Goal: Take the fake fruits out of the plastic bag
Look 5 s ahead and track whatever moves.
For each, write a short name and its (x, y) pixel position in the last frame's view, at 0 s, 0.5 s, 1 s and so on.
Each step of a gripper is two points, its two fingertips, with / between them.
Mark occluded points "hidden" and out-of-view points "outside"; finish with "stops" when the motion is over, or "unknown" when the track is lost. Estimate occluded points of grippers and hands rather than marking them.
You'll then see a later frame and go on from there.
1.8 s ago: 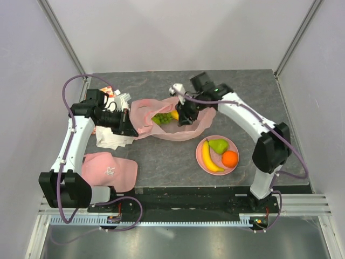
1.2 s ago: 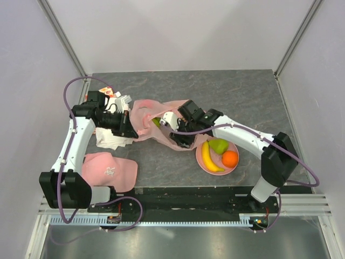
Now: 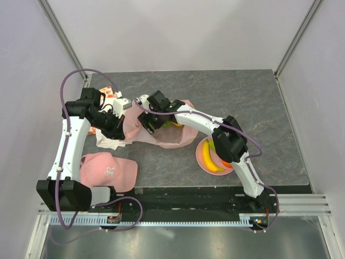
pink plastic bag: (161, 124) (158, 125) (160, 124) (165, 121) (172, 117) (172, 118) (173, 118) stops
green apple: (151, 125) (148, 125) (149, 125) (163, 124) (196, 127) hidden (214, 155) stops
robot's left gripper: (124, 138)/(124, 138) (123, 141)/(123, 141) (126, 141)/(126, 141) (129, 136)/(129, 136) (132, 131)/(132, 131) (132, 126)/(132, 126) (133, 128)/(133, 128) (135, 129)/(135, 129) stops
robot's right gripper: (146, 132)/(155, 124) (142, 132)/(153, 123) (144, 133)/(154, 124) (161, 134)/(168, 123) (204, 140)/(205, 123) (220, 159)/(215, 144) (222, 156)/(214, 143) (222, 157)/(213, 144) (221, 159)/(213, 146) (213, 156)/(204, 139) (208, 144)/(207, 140)

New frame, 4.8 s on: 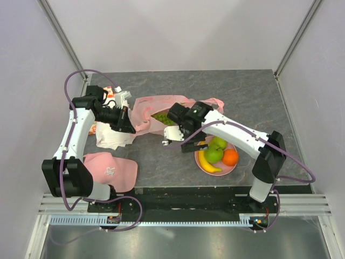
pink plastic bag: (176, 116) (175, 118) (175, 118) (175, 118) (175, 118) (175, 118) (175, 118) (174, 118) (167, 123) (163, 121) (164, 120)
robot's left gripper: (135, 132)/(135, 132) (135, 131)/(135, 131) (136, 130)/(136, 130) (136, 130)/(136, 130) (136, 130)/(136, 130) (136, 129)/(136, 129) (136, 128)/(136, 128) (135, 128)/(135, 128) (128, 140)/(128, 140) stops
robot's right gripper: (203, 147)/(200, 129) (217, 162)/(217, 162) (215, 163)/(215, 163) (213, 165)/(213, 165) (210, 168)/(210, 168) (206, 166)/(205, 166) (194, 151)/(194, 149) (176, 124)/(178, 118) (181, 144)/(183, 135) (178, 120)/(186, 110) (178, 122)/(183, 114)

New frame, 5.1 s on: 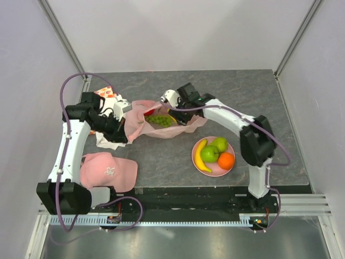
pink plastic bag: (164, 120) (171, 120) stops
yellow mango: (175, 116) (176, 119) (209, 159) (214, 168) (215, 168) (216, 169) (215, 170) (214, 169) stops
robot's left gripper: (127, 141)/(127, 141) (134, 127)/(134, 127) (136, 124)/(136, 124) (136, 127)/(136, 127) (136, 128)/(136, 128) (136, 128)/(136, 128) (137, 128)/(137, 128) (137, 130)/(137, 130) stops
robot's right gripper: (179, 122)/(184, 114) (183, 127)/(184, 115) (222, 168)/(218, 157) (223, 173)/(220, 162) (219, 175)/(218, 164) (220, 178)/(218, 159) (218, 175)/(217, 169) (218, 180)/(217, 178) (218, 178)/(217, 176) (218, 179)/(218, 177) (212, 130)/(212, 128)

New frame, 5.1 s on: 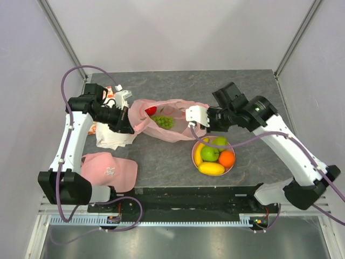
pink plastic bag: (170, 120) (167, 121) (169, 123) (169, 123) (173, 120) (171, 117) (170, 117) (170, 117) (173, 113) (178, 103) (238, 114)
red apple: (150, 110) (150, 110) (150, 111) hidden hidden (152, 108) hidden hidden (158, 106) (168, 101) (189, 126)
green grapes: (163, 121) (161, 122) (162, 123) (163, 123) (164, 122) (165, 119) (166, 119) (166, 119) (168, 119) (175, 115) (238, 109)
robot's left gripper: (134, 132)/(134, 132) (119, 136)/(121, 138) (136, 111)/(140, 120) (165, 123)/(167, 127) (160, 111)/(162, 116) (147, 101)/(156, 109) (143, 100)/(153, 107) (140, 105)/(150, 112) (151, 96)/(161, 103) (163, 96)/(168, 104) (185, 115)/(186, 128)
robot's right gripper: (209, 127)/(209, 125) (187, 141)/(188, 139) (181, 134)/(184, 126) (184, 125)/(190, 118) (188, 126)/(194, 121) (188, 131)/(194, 127) (187, 132)/(193, 127) (187, 132)/(193, 128) (189, 132)/(195, 126) (193, 112)/(200, 106) (213, 101)/(222, 96)

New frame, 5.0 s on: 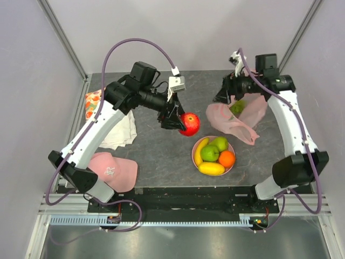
pink plastic bag: (237, 114) (248, 112) (261, 123) (263, 126) stops
yellow mango: (211, 169) (211, 169) (211, 169) (211, 169) (210, 181) (210, 189) stops
red apple: (189, 124) (193, 139) (214, 154) (221, 153) (220, 156) (219, 156) (219, 157) (212, 166) (217, 161) (216, 163) (215, 158)
pink plate: (213, 156) (213, 156) (213, 156) (213, 156) (213, 156) (213, 156) (213, 156) (213, 156) (212, 153) (210, 149) (209, 146)
yellow banana: (201, 153) (201, 153) (201, 153) (200, 153) (199, 154) (199, 154) (199, 154) (199, 153) (198, 150) (197, 147) (196, 144)
green pear: (219, 144) (219, 144) (219, 144) (219, 144) (218, 144) (218, 144) (218, 144) hidden hidden (216, 137) (214, 134)
orange fruit: (227, 159) (227, 159) (227, 159) (227, 159) (227, 159) (226, 159) (226, 159) (226, 158) (225, 156) (223, 154) (221, 149)
robot's left gripper: (185, 115)/(186, 128) (190, 131)/(191, 142) (213, 146)/(213, 158) (221, 145)/(221, 157) (218, 149)/(218, 160) (218, 148)/(218, 159) (218, 148)/(217, 160) (211, 157)/(210, 170) (216, 152)/(217, 165) (212, 154)/(215, 167) (211, 149)/(215, 163)
robot's right gripper: (214, 99)/(223, 93) (215, 84)/(224, 80) (249, 63)/(252, 65) (251, 68)/(253, 70) (251, 69)/(253, 72) (251, 69)/(253, 71) (250, 69)/(253, 72) (249, 74)/(251, 77) stops

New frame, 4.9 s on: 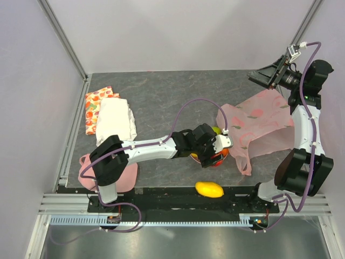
red apple: (215, 158) (213, 158) (208, 160) (201, 160) (192, 177) (187, 188) (187, 189) (187, 190) (195, 179) (205, 164) (209, 158)
robot's left gripper: (211, 150)/(215, 163) (208, 149)/(213, 164) (206, 146)/(212, 162) (207, 149)/(210, 158) (207, 139)/(211, 152) (161, 131)/(170, 139) (146, 115)/(158, 119) (136, 111)/(149, 116) (135, 114)/(147, 118) (138, 108)/(149, 113) (139, 106)/(150, 110)
robot's right gripper: (249, 74)/(250, 78) (249, 73)/(251, 77) (249, 73)/(250, 77) (248, 73)/(249, 77) (247, 75)/(250, 78) (204, 153)/(207, 136) (194, 186)/(186, 167) (186, 196)/(180, 179) (185, 188)/(184, 182) (201, 161)/(200, 154) (205, 156)/(204, 150)

